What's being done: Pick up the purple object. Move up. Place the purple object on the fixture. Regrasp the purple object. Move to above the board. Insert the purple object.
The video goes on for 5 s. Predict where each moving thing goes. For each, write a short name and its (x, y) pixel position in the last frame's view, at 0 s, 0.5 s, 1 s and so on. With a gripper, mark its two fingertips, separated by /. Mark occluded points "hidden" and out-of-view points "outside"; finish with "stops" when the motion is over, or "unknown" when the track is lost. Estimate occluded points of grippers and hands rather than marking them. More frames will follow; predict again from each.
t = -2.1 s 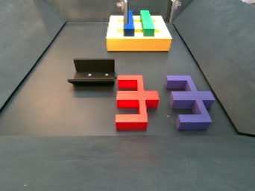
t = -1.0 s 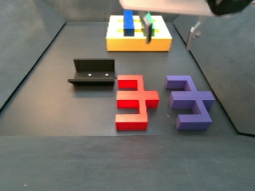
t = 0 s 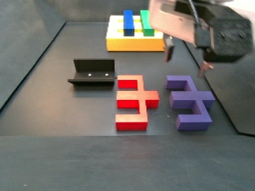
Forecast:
gripper: (168, 60)/(199, 75) (194, 70)/(225, 89) (198, 76)/(222, 97) (200, 78)/(219, 100) (200, 81)/(218, 103) (201, 84)/(215, 107) (202, 85)/(214, 107) (202, 85)/(215, 108) (200, 84)/(212, 106) (200, 85)/(213, 107) (201, 87)/(213, 109)

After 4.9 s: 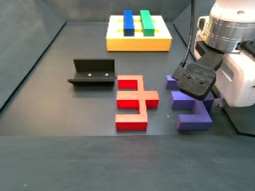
purple three-pronged block: (191, 101) (191, 101) (191, 102) (187, 99) (188, 96) (185, 92) (190, 82) (190, 75) (188, 70) (185, 63) (179, 56)
gripper: (201, 87)/(213, 109) (201, 87)/(214, 110) (204, 92)/(210, 102) (201, 91)/(206, 101) (201, 89)/(206, 98) (199, 86)/(204, 95) (206, 72)/(212, 81) (203, 70)/(210, 79) (194, 58)/(203, 68) (195, 45)/(207, 55) (192, 42)/(205, 49)

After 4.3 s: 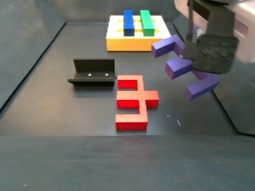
purple three-pronged block: (187, 66) (181, 59) (175, 52) (169, 45) (163, 43) (156, 42) (135, 41) (122, 42) (109, 47) (99, 56) (91, 57)
red three-pronged block: (136, 102) (136, 102) (136, 102) (136, 102) (136, 102) (136, 102) (136, 102) (136, 102) (136, 102) (134, 98) (133, 95)
gripper: (197, 48)/(207, 58) (194, 43)/(206, 51) (185, 35)/(199, 40) (172, 22)/(185, 27) (163, 19)/(177, 23) (153, 17)/(168, 21) (129, 19)/(144, 21) (117, 18)/(131, 20) (104, 27)/(118, 29) (94, 39)/(108, 42) (81, 34)/(95, 35)

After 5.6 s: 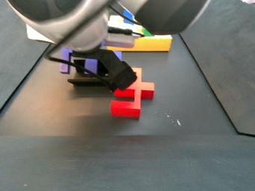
purple three-pronged block: (91, 57) (91, 61) (92, 64) stops
gripper: (84, 39)/(98, 41) (86, 44)/(99, 45) (76, 37)/(106, 42) (74, 32)/(104, 35) (72, 33)/(101, 36) (69, 31)/(99, 32) (69, 30)/(99, 31) (66, 25)/(98, 26) (64, 23)/(97, 24) (64, 21)/(97, 23) (75, 40)/(105, 42)

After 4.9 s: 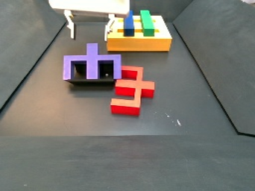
purple three-pronged block: (92, 64) (92, 64) (92, 64) (92, 64) (91, 63) (90, 62) (89, 58) (86, 36) hidden hidden hidden
gripper: (74, 38)/(104, 40) (74, 44)/(103, 46) (78, 49)/(106, 50) (79, 52)/(108, 53) (87, 52)/(99, 52) (85, 50)/(98, 50) (85, 51)/(98, 52) (85, 40)/(99, 41) outside outside outside

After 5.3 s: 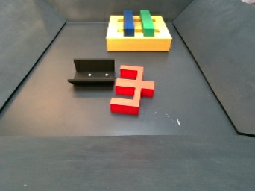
purple three-pronged block: hidden hidden hidden hidden hidden (138, 1) (138, 5) (138, 8) (137, 11) stops

